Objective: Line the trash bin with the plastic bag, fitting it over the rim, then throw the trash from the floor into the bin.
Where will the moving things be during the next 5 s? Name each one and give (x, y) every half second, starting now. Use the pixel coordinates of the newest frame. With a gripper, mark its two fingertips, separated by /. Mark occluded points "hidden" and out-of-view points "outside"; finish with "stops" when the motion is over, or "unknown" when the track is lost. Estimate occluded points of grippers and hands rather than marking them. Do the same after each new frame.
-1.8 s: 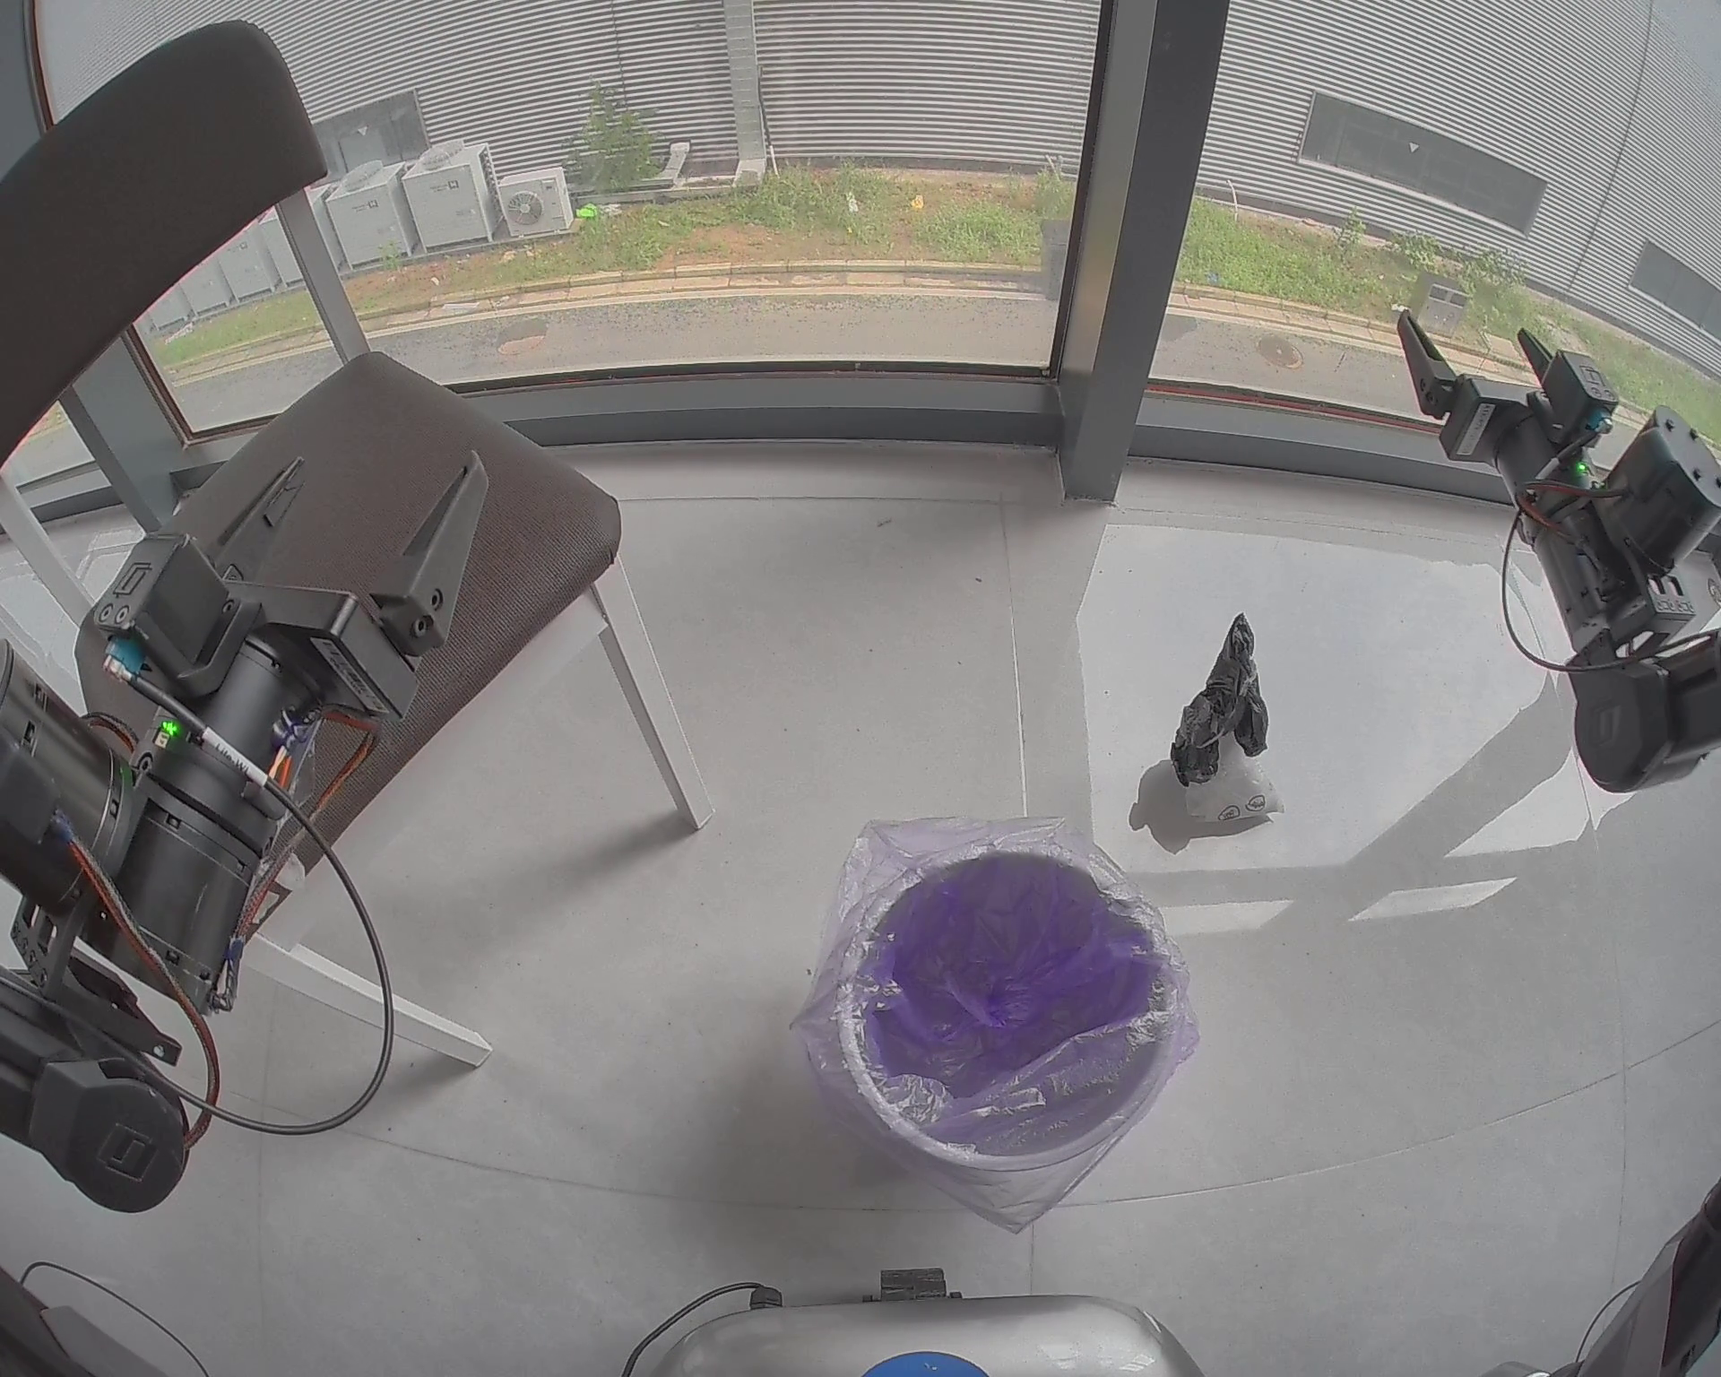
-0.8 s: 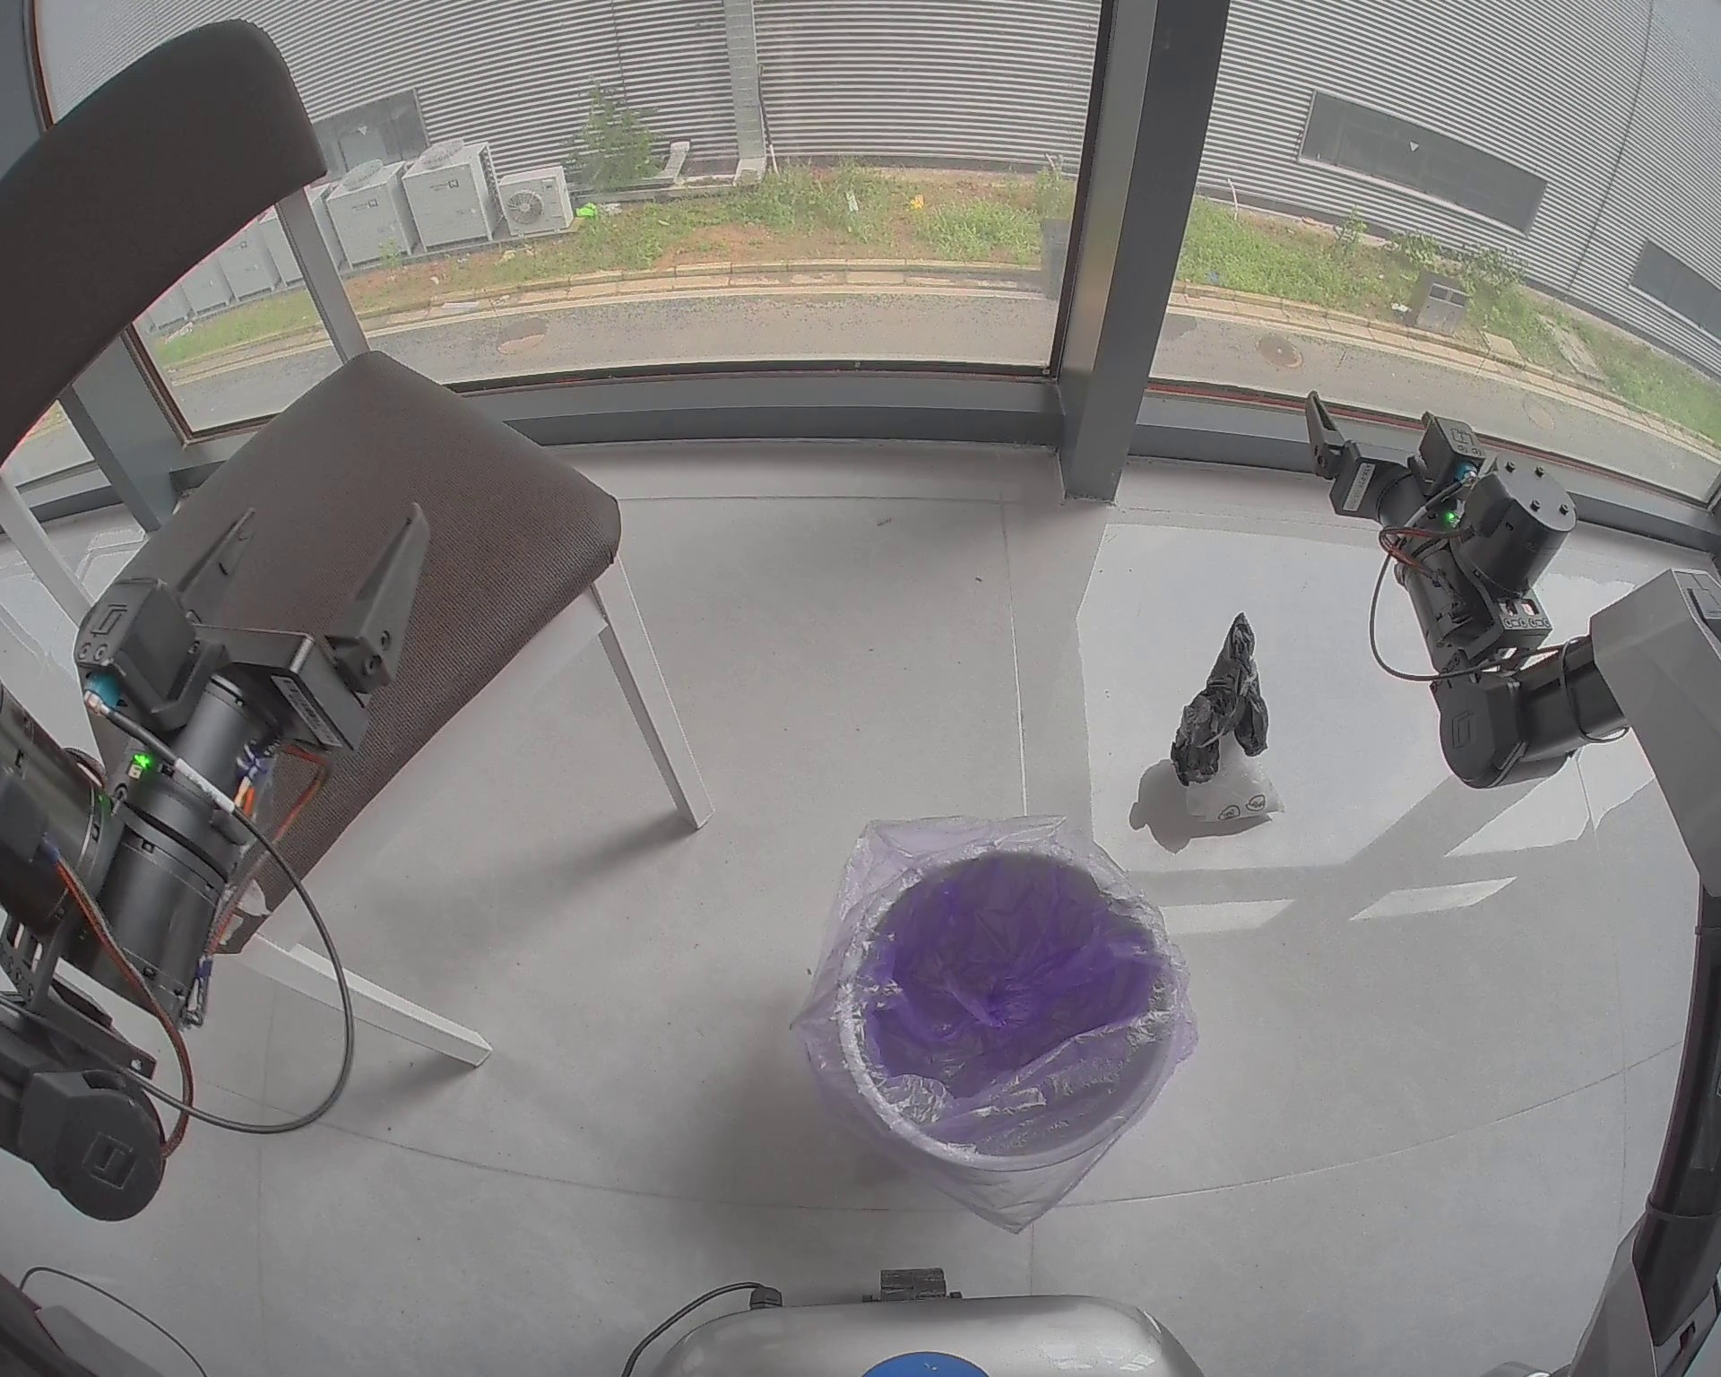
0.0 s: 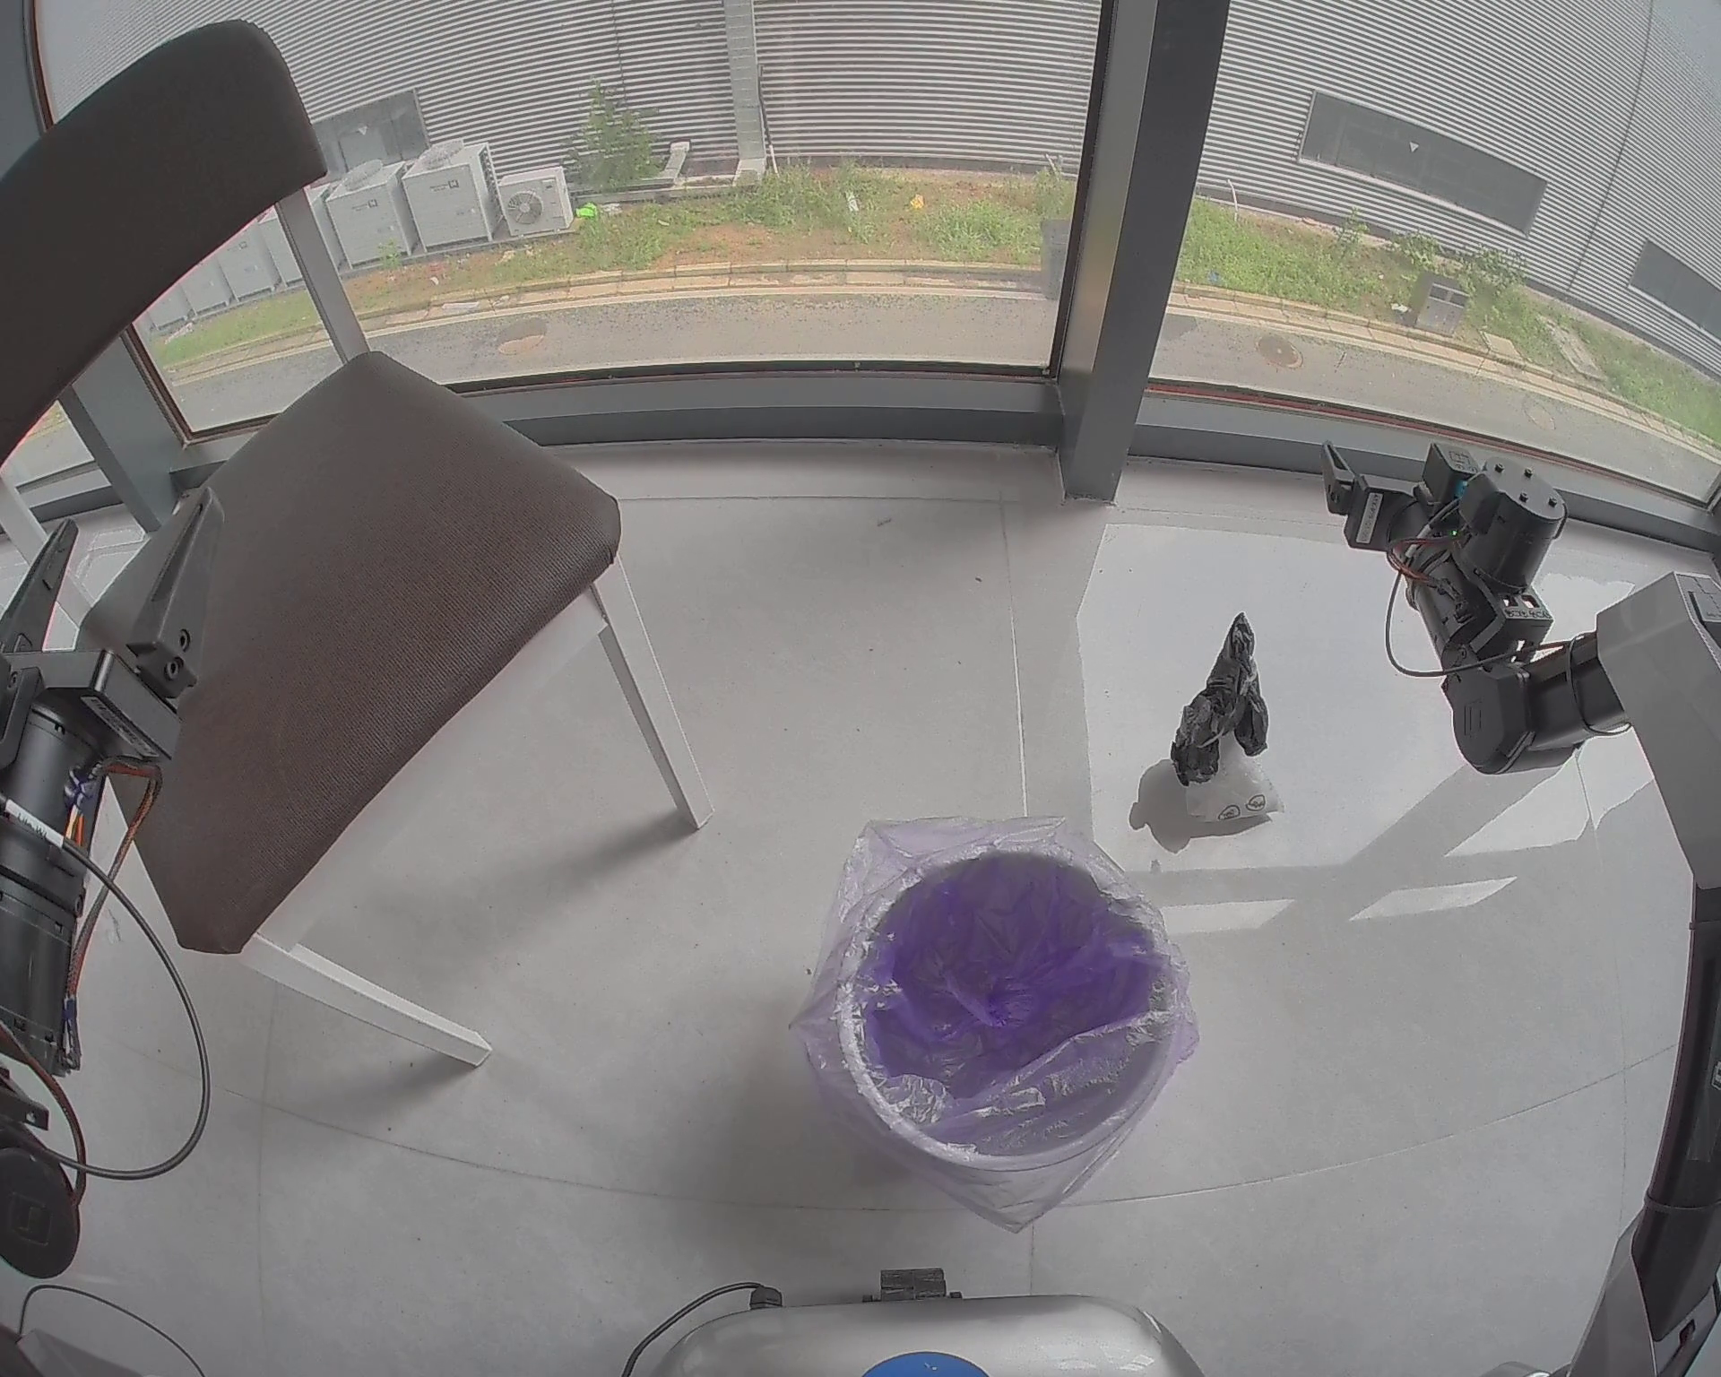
black and white crumpled trash: (1226, 734) (1226, 734) (1226, 734) (1226, 734) (1226, 734) (1226, 734) (1227, 740) (1230, 767) (1232, 783) (1232, 783) (1240, 765)
purple plastic bin liner: (998, 1011) (998, 1011) (998, 1011) (998, 1011) (998, 1011) (998, 1011) (998, 1018) (1000, 1054) (1000, 1076) stops
round white trash bin: (1000, 1009) (1000, 1009) (1000, 1009) (1000, 1009) (1000, 1009) (1000, 1009) (1001, 1016) (1002, 1052) (1003, 1073) stops
robot's left gripper: (80, 534)/(218, 518) (92, 549)/(238, 551) (105, 576)/(254, 588) (104, 580)/(253, 593) (99, 575)/(247, 587) (90, 576)/(238, 589) (105, 606)/(259, 657) (118, 618)/(273, 675) (111, 622)/(266, 680) (120, 628)/(276, 695) (126, 636)/(283, 709)
robot's right gripper: (1326, 457)/(1428, 476) (1299, 613)/(1394, 631) (1248, 634)/(1338, 663) (1224, 648)/(1311, 678) (1202, 690)/(1282, 723) (1198, 686)/(1277, 718) (1205, 682)/(1284, 715) (1204, 695)/(1283, 726) (1202, 725)/(1282, 752) (1212, 736)/(1279, 759) (1248, 741)/(1252, 742)

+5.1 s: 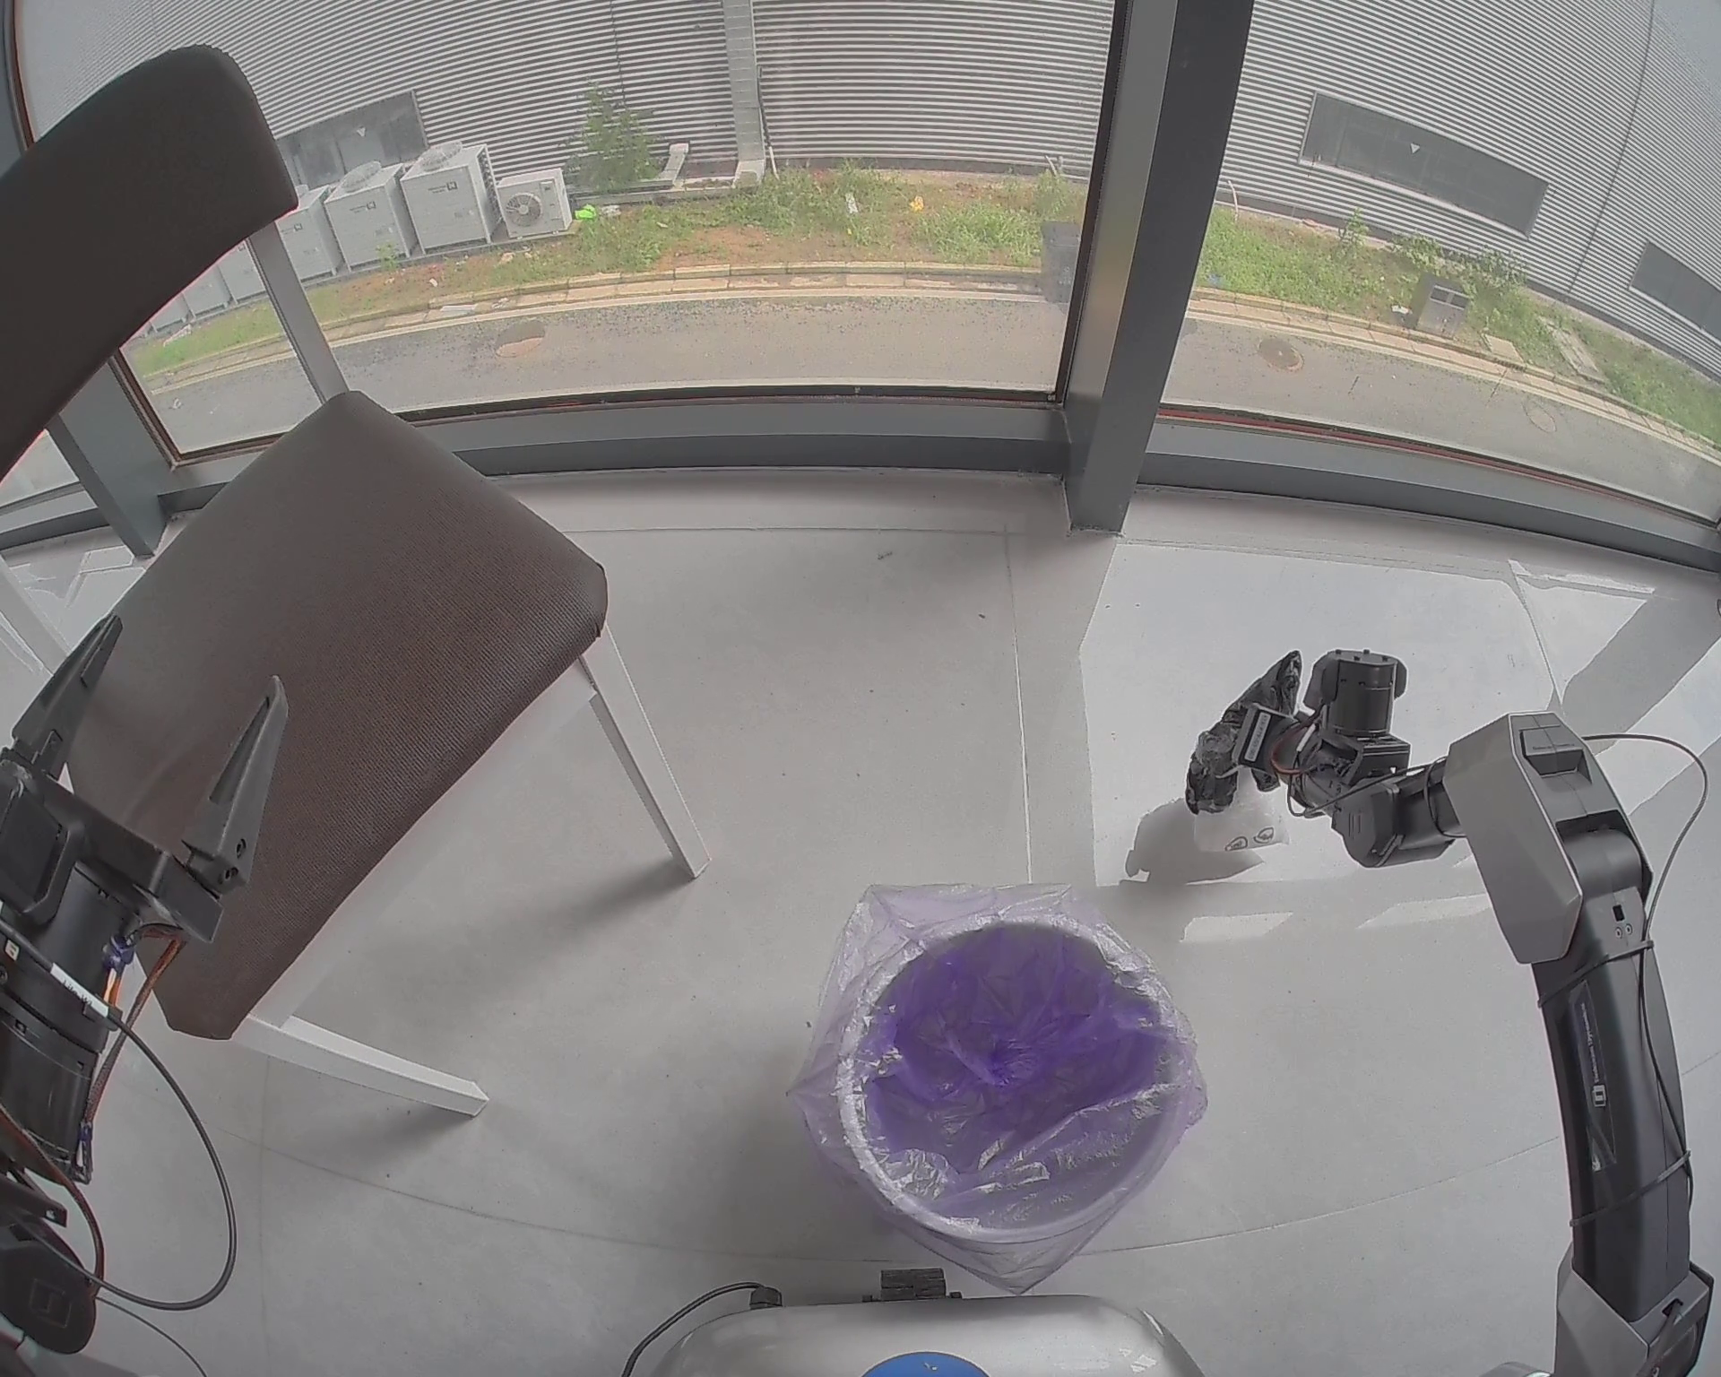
black and white crumpled trash: (1242, 761) (1275, 643) (1266, 524) (1242, 522) (1237, 601) (1320, 700) (1393, 745) (1299, 816) (1126, 827) (986, 818) (963, 839)
purple plastic bin liner: (1000, 1076) (1000, 1076) (1000, 1076) (998, 1014) (996, 968) (995, 949) stops
round white trash bin: (1003, 1073) (1003, 1073) (1003, 1073) (1000, 1009) (998, 962) (998, 944) stops
robot's left gripper: (126, 633)/(282, 706) (135, 616)/(295, 690) (154, 623)/(315, 701) (173, 639)/(334, 726) (189, 668)/(348, 757) (156, 656)/(324, 739) (116, 743)/(275, 806) (95, 840)/(241, 949) (59, 785)/(190, 884) (68, 789)/(195, 894) (69, 791)/(195, 898)
robot's right gripper: (1252, 732)/(1256, 734) (1287, 616)/(1291, 617) (1288, 492)/(1293, 494) (1264, 486)/(1270, 488) (1243, 527)/(1249, 529) (1345, 682)/(1351, 682) (1427, 688)/(1433, 688) (1321, 801)/(1327, 797) (1135, 789)/(1143, 785) (982, 806)/(990, 803) (961, 819)/(968, 817)

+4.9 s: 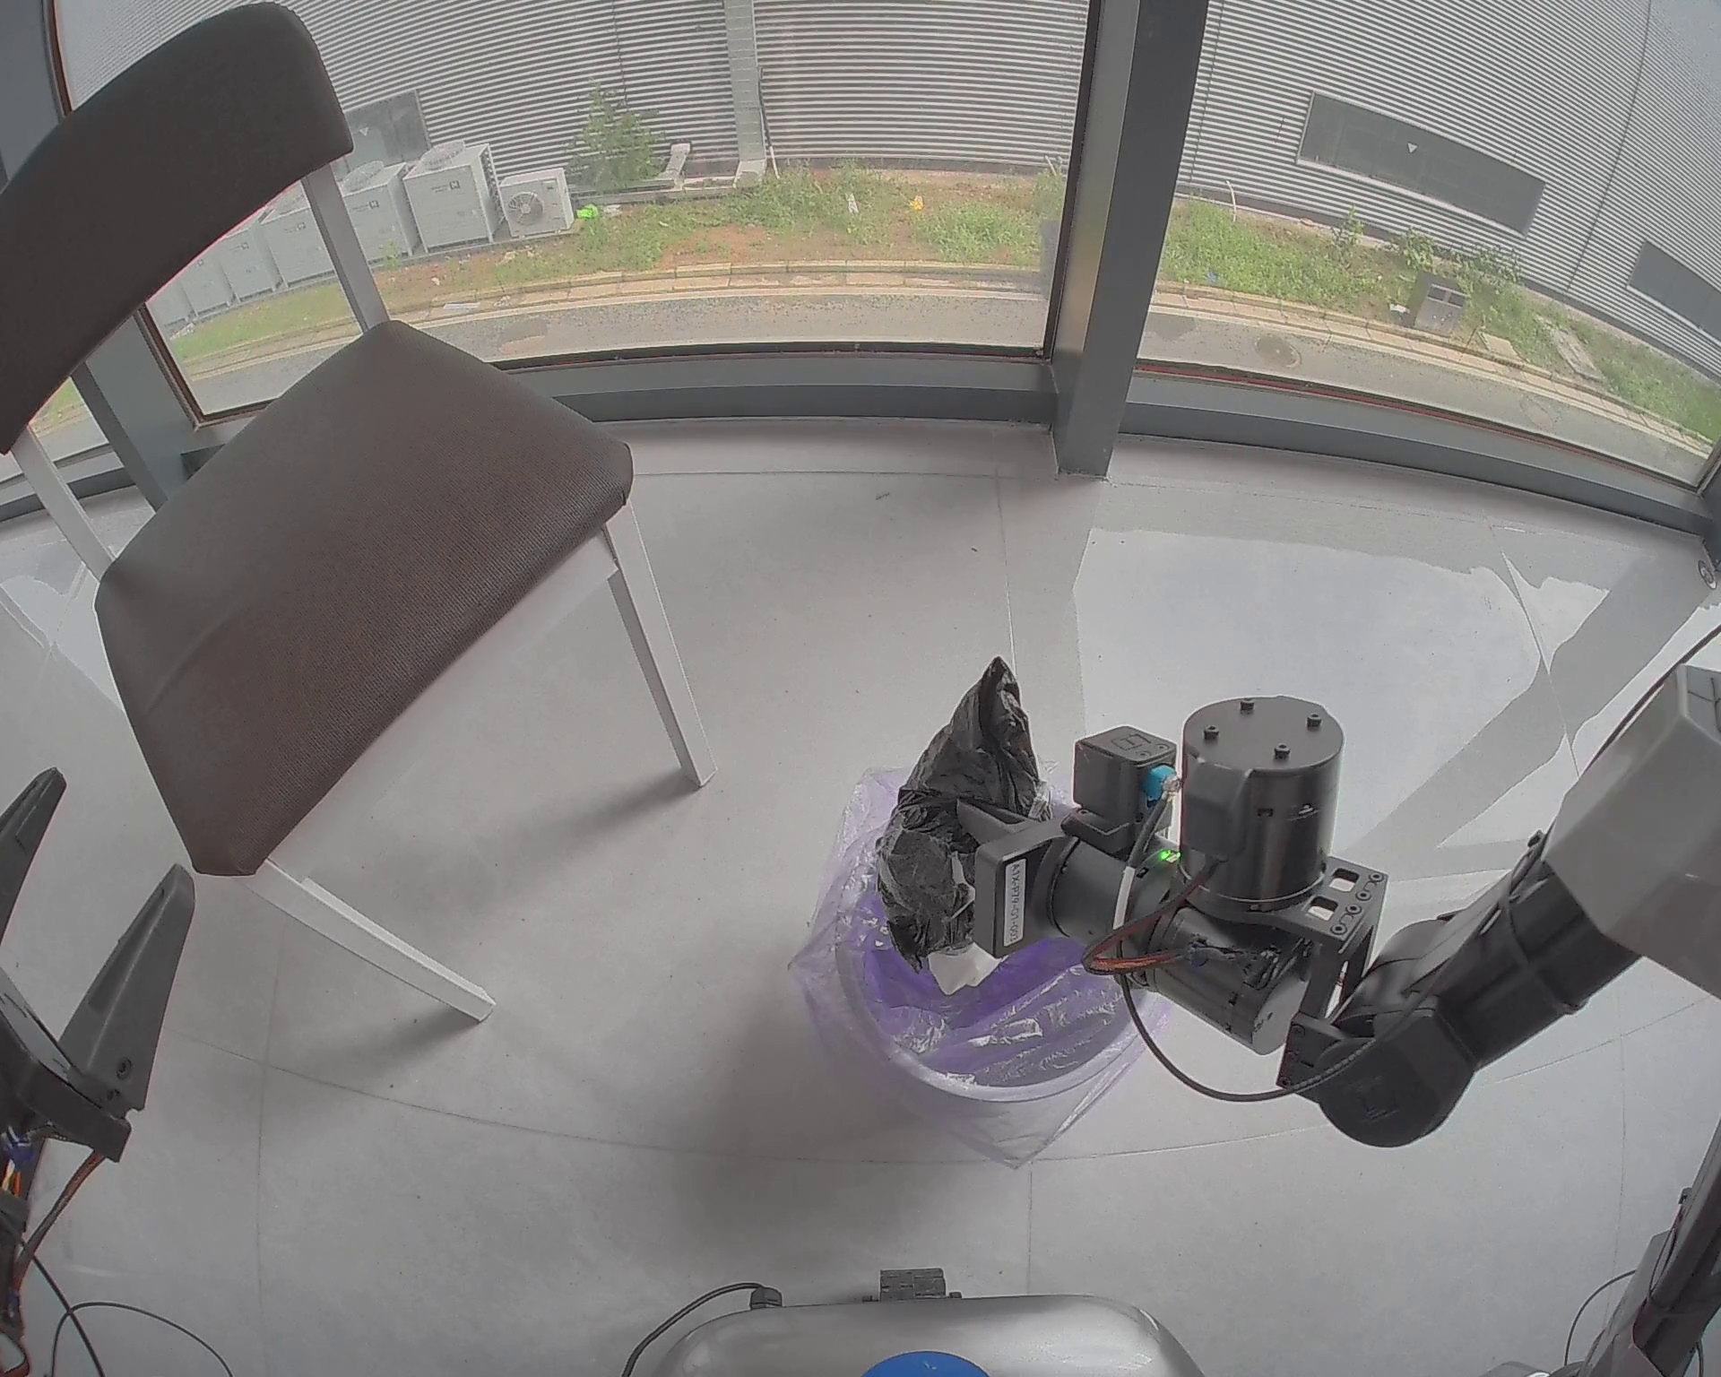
black and white crumpled trash: (963, 831) (965, 871) (970, 909) (979, 944) (987, 979) (981, 909) (1017, 899) (1057, 920) (1094, 963) (1073, 853) (1084, 917)
robot's right gripper: (963, 814)/(971, 812) (959, 847)/(965, 845) (981, 922)/(987, 920) (990, 962)/(997, 958) (981, 977)/(988, 973) (979, 902)/(986, 898) (986, 893)/(993, 890) (1061, 912)/(1068, 908) (1098, 951)/(1104, 947) (1077, 840)/(1084, 836) (1084, 908)/(1090, 904)

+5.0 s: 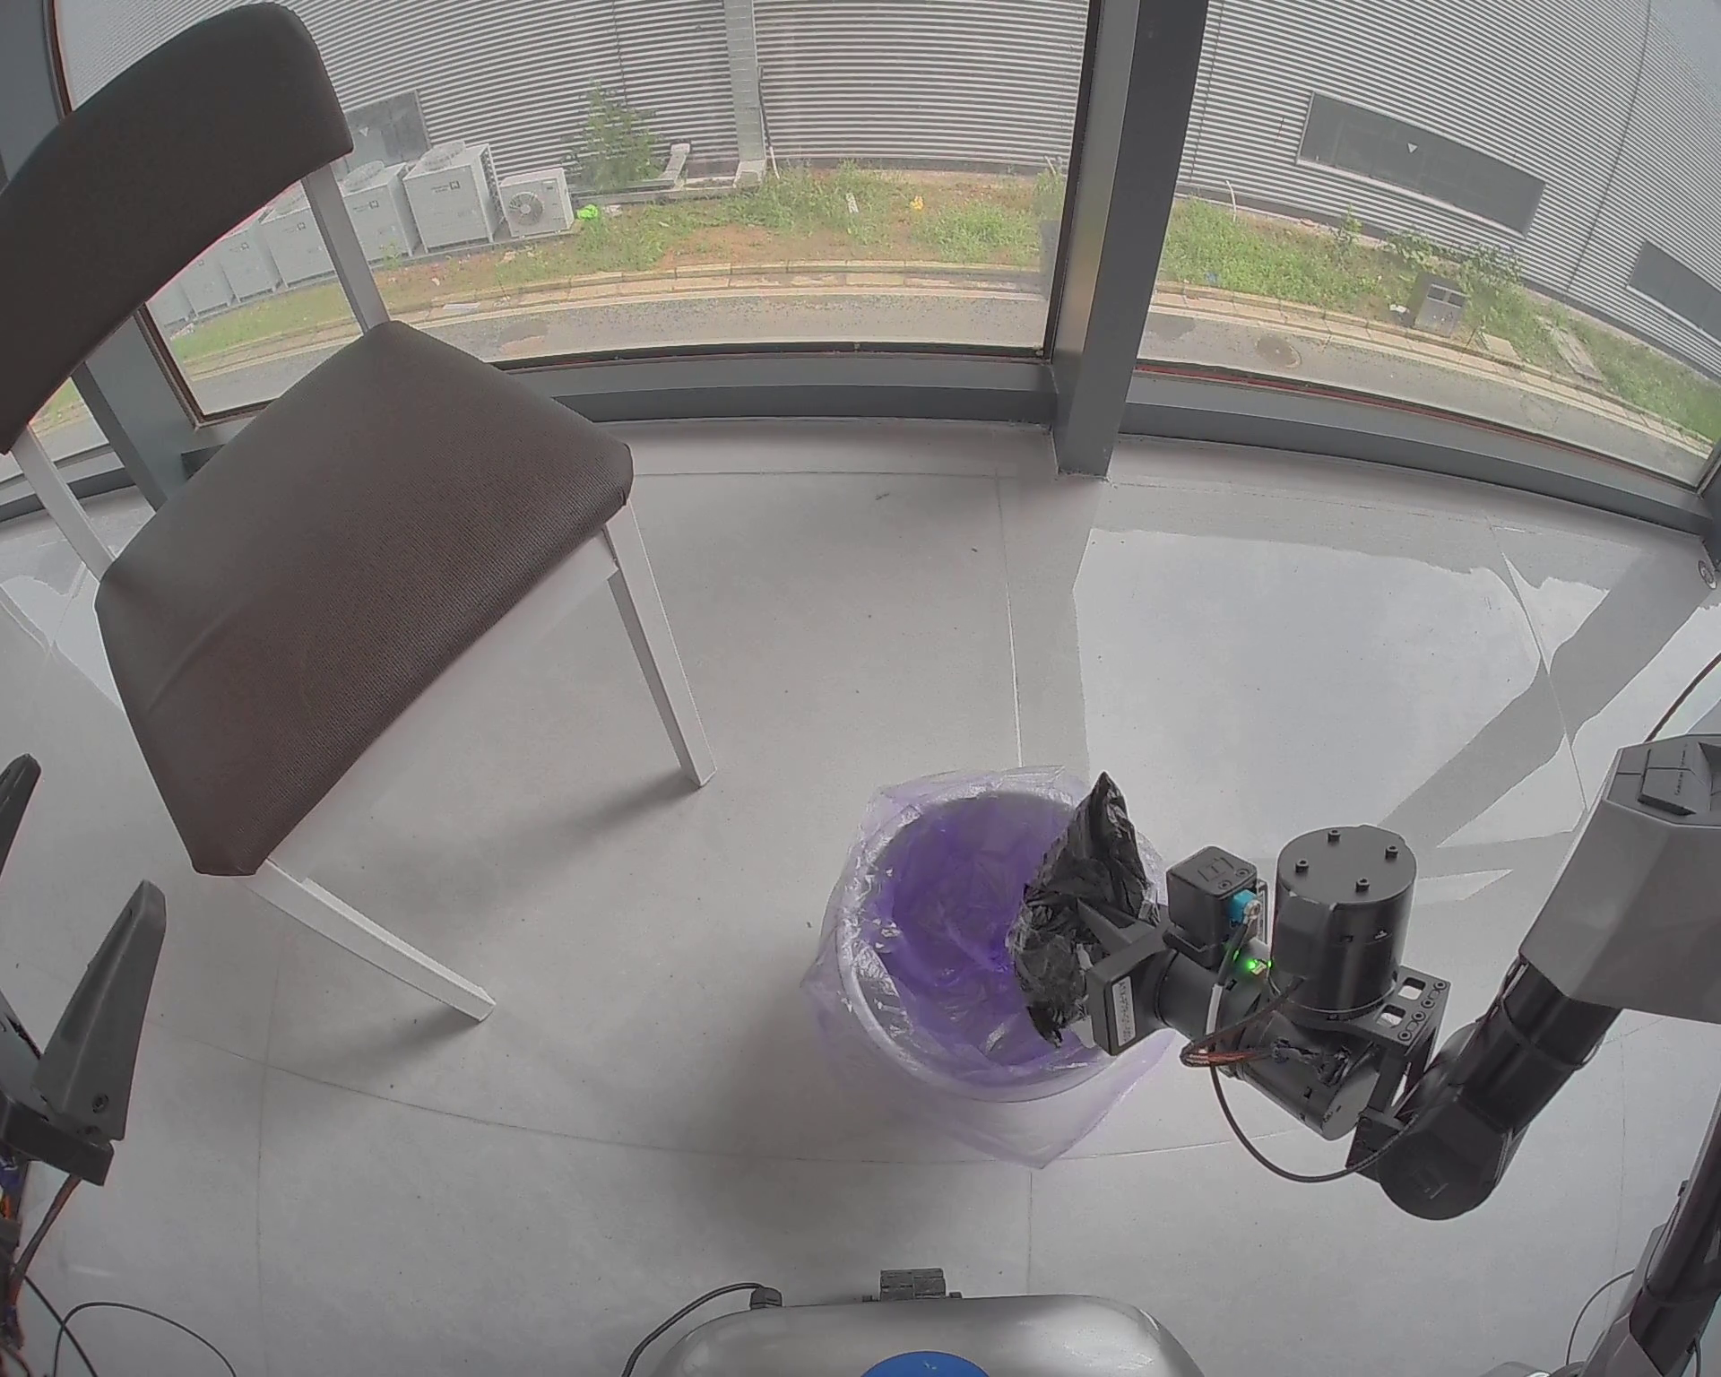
black and white crumpled trash: (1084, 917) (1066, 857) (991, 853) (989, 922) (995, 959) (1006, 964) (1023, 916) (1038, 886) (1046, 889) (1001, 861) (957, 861)
robot's left gripper: (42, 777)/(166, 913) (33, 766)/(154, 901) (32, 765)/(152, 900) (30, 763)/(150, 896) (27, 759)/(146, 890) (25, 756)/(144, 886) (25, 760)/(143, 895) (20, 755)/(135, 892) (8, 746)/(120, 882) (4, 742)/(114, 875) (1, 737)/(110, 871)
robot's right gripper: (1084, 908)/(1090, 904) (1081, 847)/(1088, 844) (987, 829)/(994, 826) (982, 913)/(988, 911) (1001, 974)/(1007, 971) (991, 959)/(996, 957) (1038, 912)/(1044, 909) (1037, 869)/(1043, 866) (1077, 884)/(1083, 881) (992, 857)/(999, 854) (960, 845)/(967, 842)

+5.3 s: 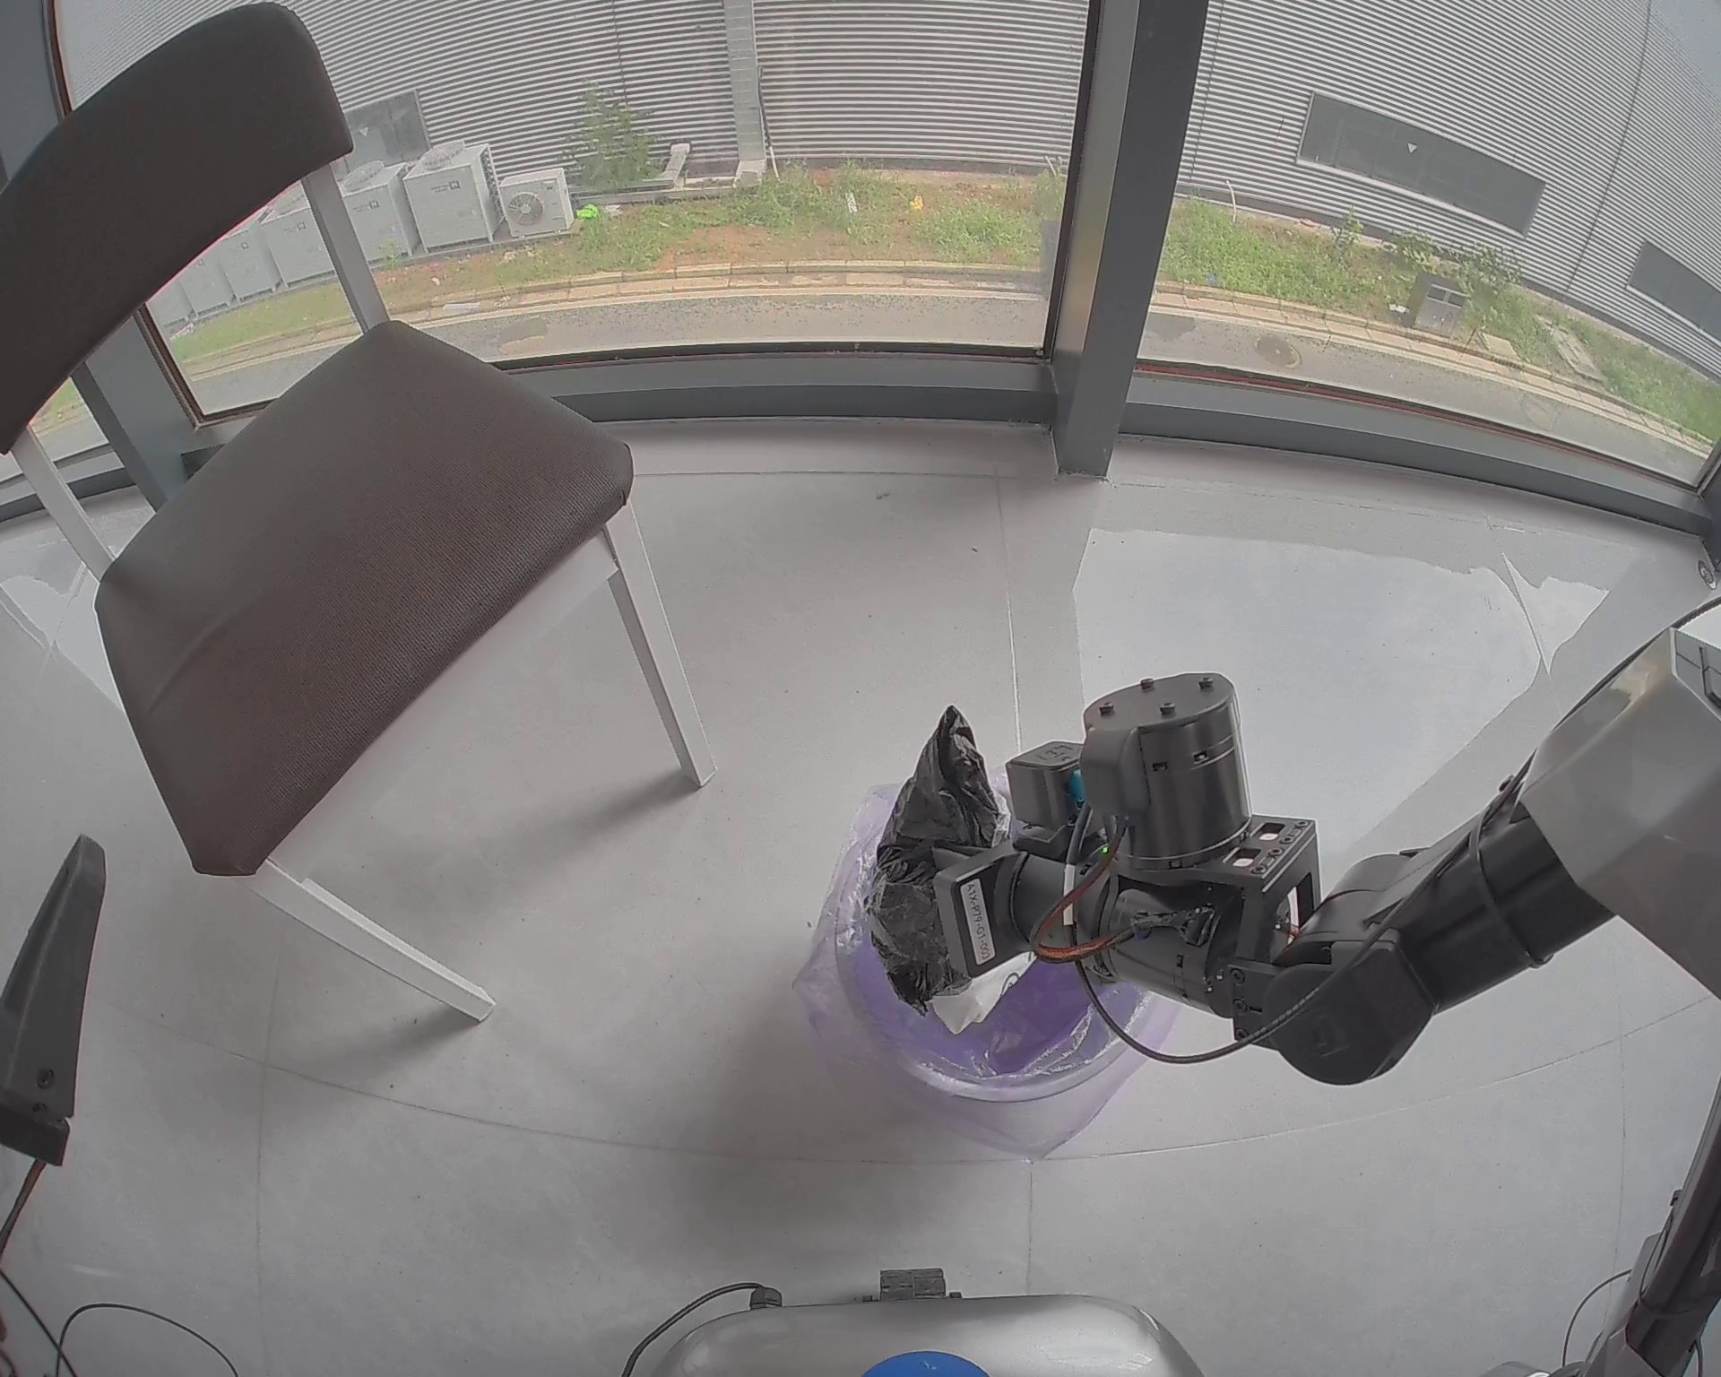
black and white crumpled trash: (944, 871) (965, 863) (961, 910) (944, 963) (938, 979) stops
robot's right gripper: (941, 860)/(948, 857) (963, 852)/(969, 849) (971, 844)/(995, 836) (915, 862)/(1046, 818) (1019, 846)/(1142, 789) (1133, 869)/(1244, 815) (1160, 868)/(1269, 818) (1100, 887)/(1210, 831) (1134, 871)/(1242, 822) (1154, 853)/(1262, 808) (1148, 850)/(1257, 803)

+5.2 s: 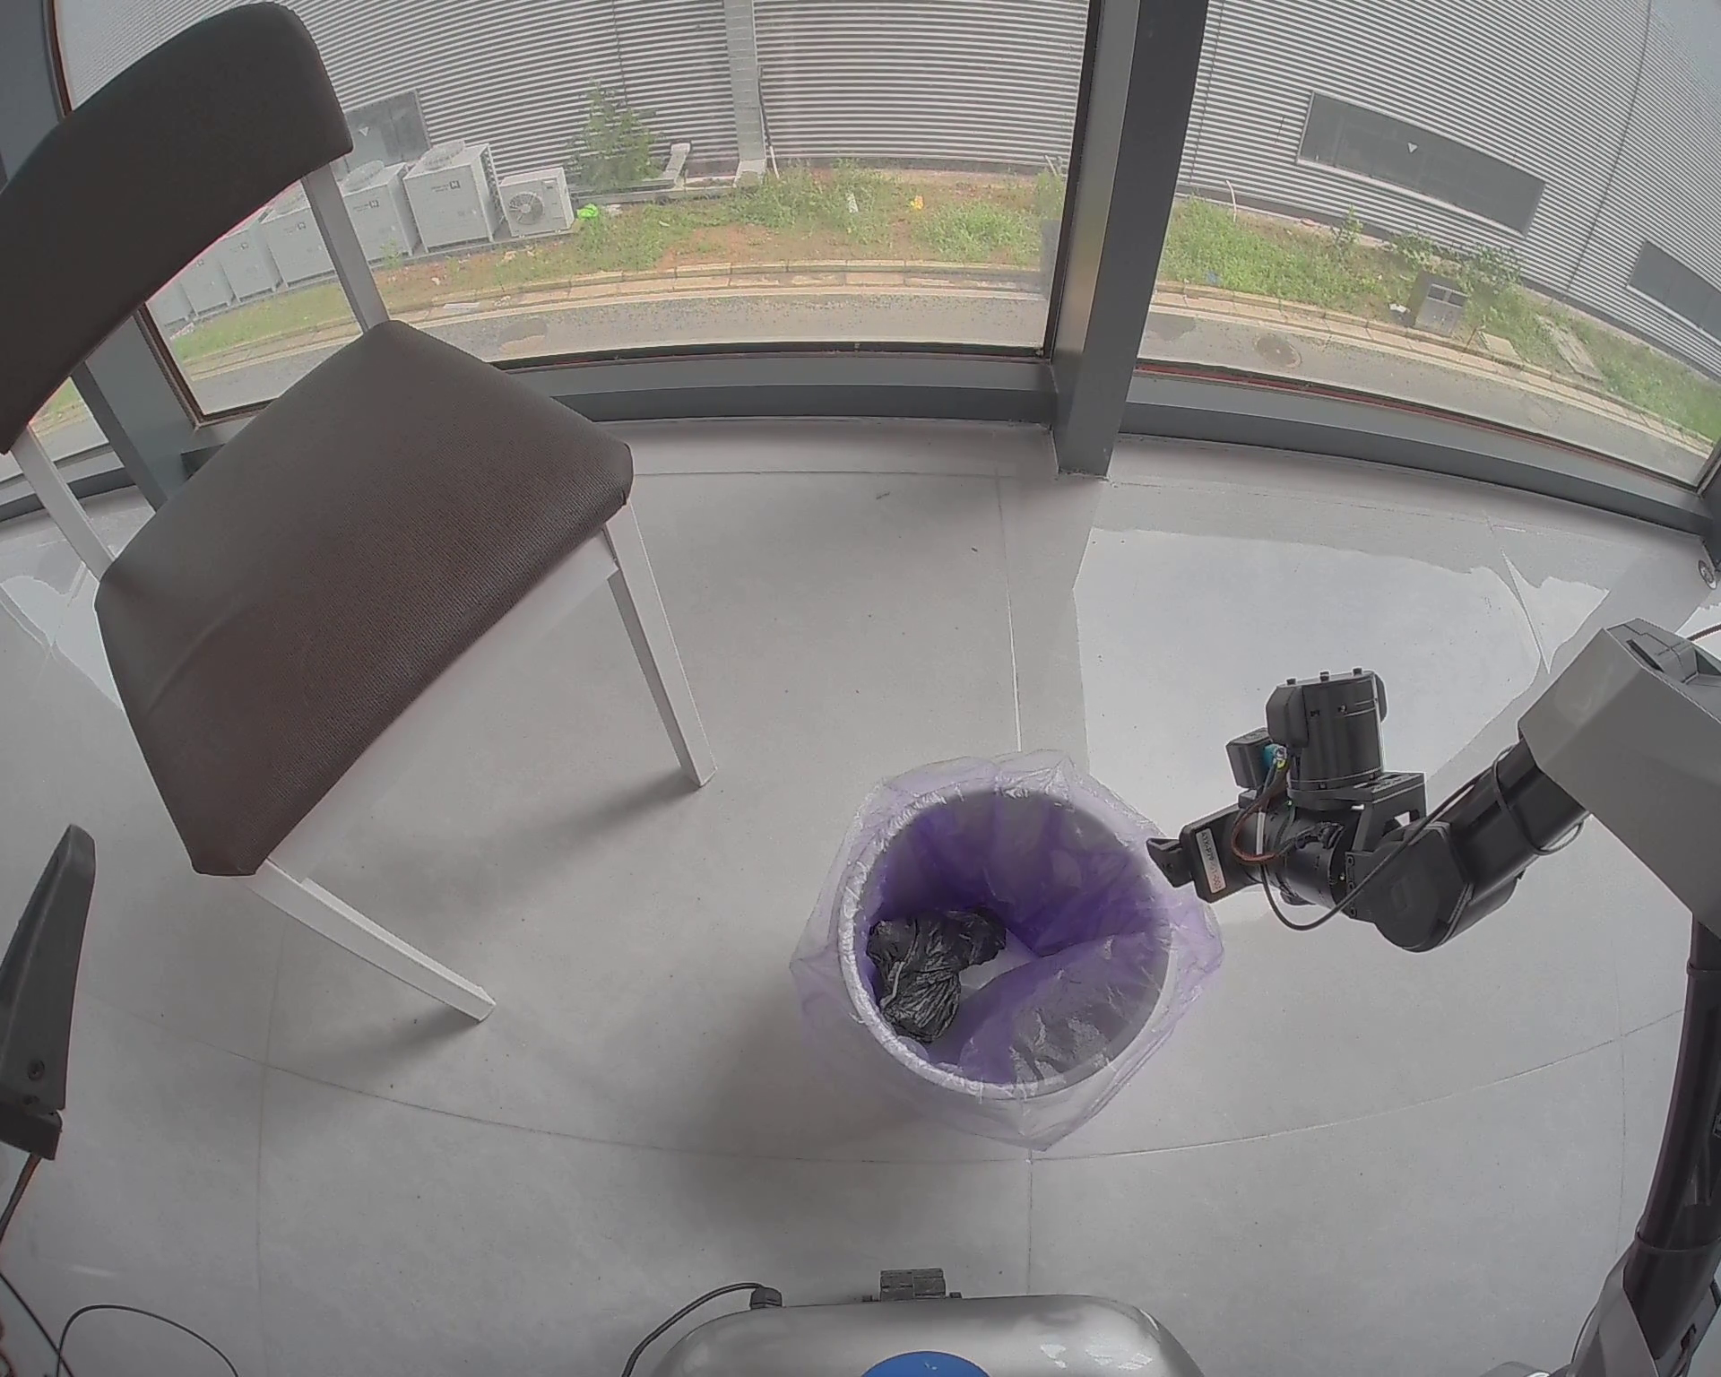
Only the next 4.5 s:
robot's left gripper: outside/(96, 858) outside/(96, 857) outside/(101, 862) (29, 780)/(149, 922) (71, 756)/(188, 874) outside/(91, 479) outside/(4, 209) outside stops
robot's right gripper: (1155, 849)/(1264, 803) (1150, 864)/(1256, 821) (1151, 873)/(1253, 837) (1181, 842)/(1286, 806) (1261, 737)/(1378, 718) (1490, 551)/(1601, 573) (1701, 264)/outside outside stops

